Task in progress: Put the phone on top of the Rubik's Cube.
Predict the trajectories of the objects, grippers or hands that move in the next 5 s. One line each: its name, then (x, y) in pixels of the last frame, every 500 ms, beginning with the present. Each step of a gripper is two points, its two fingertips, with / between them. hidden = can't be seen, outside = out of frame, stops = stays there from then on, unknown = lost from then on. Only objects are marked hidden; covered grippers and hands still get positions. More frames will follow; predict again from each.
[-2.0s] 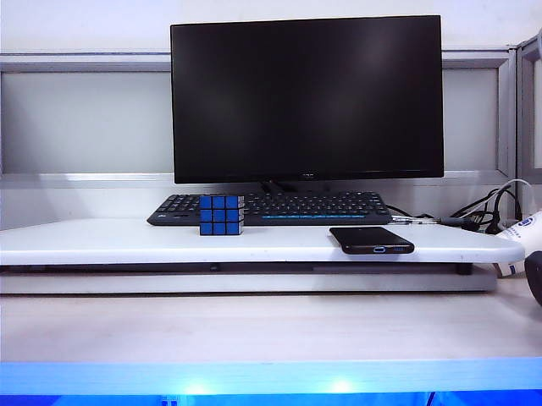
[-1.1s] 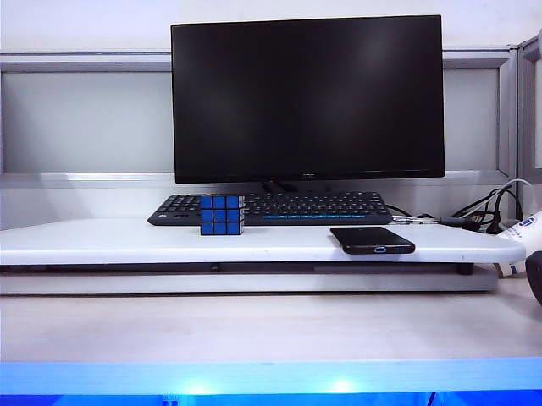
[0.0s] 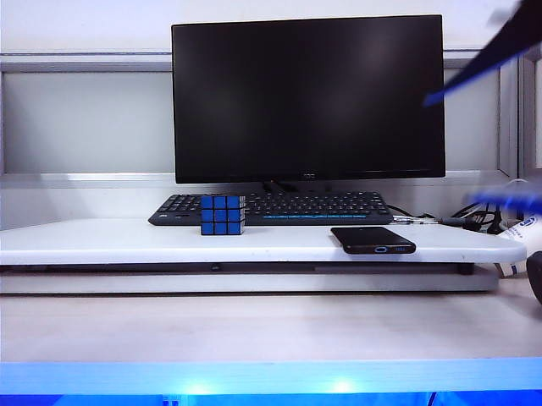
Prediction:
black smartphone: (371, 239) (371, 239) (371, 239) (370, 238) (368, 230) (362, 211) (327, 159) (308, 133) (277, 138) (239, 161) (231, 168)
robot's left gripper: (7, 180)/(7, 180) (9, 178)/(9, 178) (9, 178)/(9, 178) (9, 178)/(9, 178) (9, 178)/(9, 178) (8, 179)/(8, 179) outside outside outside outside outside
robot's right gripper: (441, 79)/(476, 174) (386, 184)/(422, 257) (383, 214)/(421, 280) (397, 229)/(411, 253) (400, 227)/(403, 231) (394, 201)/(396, 206) (355, 148)/(356, 152) (327, 119)/(328, 123) (290, 132)/(291, 135) (262, 153)/(263, 156) (259, 168)/(260, 172)

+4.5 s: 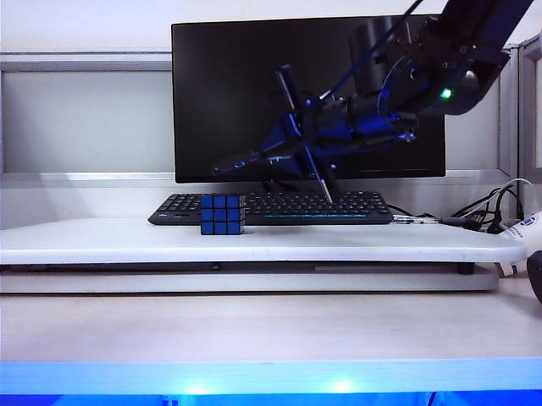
black smartphone: (238, 162) (231, 168) (224, 174) (224, 181) (223, 185) (222, 186) (223, 193) stops
robot's right gripper: (262, 153)/(263, 157) (258, 168)/(260, 171) (248, 168)/(249, 171) (248, 178)/(250, 181) (247, 179)/(249, 182) (245, 179)/(249, 190) (235, 160)/(255, 209) (254, 162)/(274, 209) (301, 158)/(316, 196) (341, 131)/(342, 131) (422, 99)/(423, 100)

